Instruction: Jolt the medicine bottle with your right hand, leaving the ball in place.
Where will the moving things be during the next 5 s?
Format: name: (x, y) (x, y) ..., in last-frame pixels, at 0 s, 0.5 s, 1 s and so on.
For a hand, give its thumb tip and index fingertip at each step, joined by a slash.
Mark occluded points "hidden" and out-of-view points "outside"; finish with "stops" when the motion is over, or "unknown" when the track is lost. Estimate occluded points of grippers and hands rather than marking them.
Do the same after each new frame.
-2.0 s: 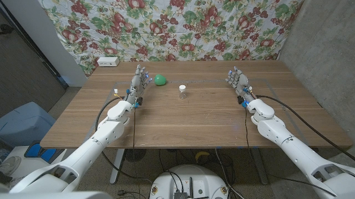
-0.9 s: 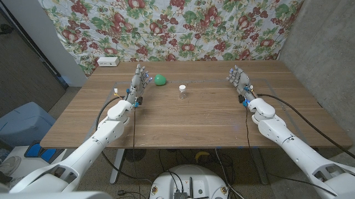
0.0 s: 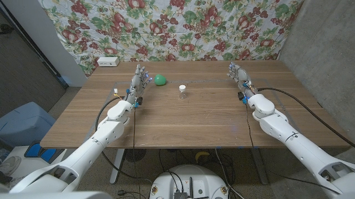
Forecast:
right robot hand: (232, 62)/(230, 66) (229, 61)/(228, 64) (224, 62)/(225, 62) (220, 63)/(222, 62) (216, 63)/(218, 62) (211, 65)/(213, 63) (207, 66)/(209, 64) (203, 68)/(205, 65) (198, 70)/(202, 67) (195, 73)/(198, 69) (192, 76)/(195, 71)

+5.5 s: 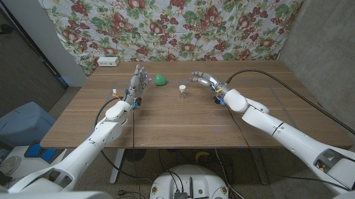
right robot hand: (189, 80)/(192, 73) (188, 82)/(190, 75) (186, 84)/(188, 77) (185, 87)/(187, 80) (183, 89)/(186, 82) (182, 90)/(184, 83) (181, 92)/(184, 84) (180, 93)/(183, 85) (177, 94)/(181, 86) (176, 94)/(180, 87) (175, 95)/(178, 89)

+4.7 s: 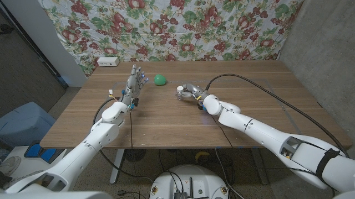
clear medicine bottle with white cap: (180, 93) (179, 94) (181, 93) (182, 92) (185, 87) (187, 83) (191, 80) (194, 77) (198, 74) (203, 71) (208, 69)
right robot hand: (176, 95)/(180, 87) (175, 95)/(177, 90) (176, 94)/(178, 90) (176, 93)/(180, 90) (179, 88)/(182, 85) (182, 83)/(185, 82) (185, 81)/(188, 79) (188, 77)/(191, 76) (193, 73)/(195, 73) (198, 69)/(199, 70) (204, 65)/(203, 67)

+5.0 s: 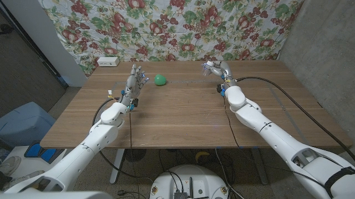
clear medicine bottle with white cap: (208, 69) (211, 66) (204, 74) (204, 76) (210, 67) (214, 63) (210, 68) (207, 71) (211, 68) (215, 64) (217, 62)
right robot hand: (204, 65)/(203, 67) (206, 61)/(205, 64) (200, 70)/(200, 73) (199, 72)/(199, 75) (206, 62)/(205, 66) (210, 58)/(209, 61) (205, 64)/(205, 67) (203, 67)/(202, 71) (207, 63)/(206, 66) (212, 58)/(210, 61) (214, 56)/(212, 59)

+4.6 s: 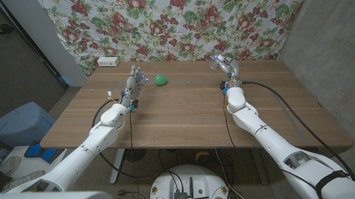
clear medicine bottle with white cap: (216, 62) (217, 62) (211, 66) (209, 70) (209, 71) (214, 68) (217, 67) (214, 69) (210, 72) (209, 72) (214, 68)
right robot hand: (213, 57)/(211, 60) (214, 56)/(212, 59) (206, 62)/(206, 65) (203, 67)/(204, 70) (203, 68)/(204, 70) (210, 63)/(209, 66) (213, 62)/(212, 64) (209, 65)/(209, 67) (205, 69)/(205, 71) (204, 69)/(204, 71) (210, 64)/(209, 66)

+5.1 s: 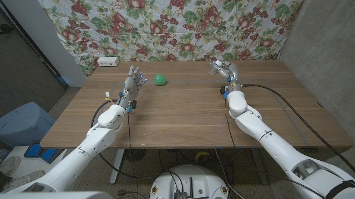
clear medicine bottle with white cap: (215, 67) (215, 67) (212, 70) (208, 73) (208, 71) (214, 68) (213, 68) (207, 71) (207, 72) (210, 70) (215, 66)
right robot hand: (211, 63)/(210, 65) (211, 63)/(210, 65) (207, 66)/(207, 68) (202, 71)/(203, 72) (202, 69)/(203, 71) (210, 64)/(209, 66) (210, 63)/(209, 66) (202, 68)/(202, 70) (201, 69)/(202, 72) (205, 67)/(205, 69) (212, 62)/(210, 64)

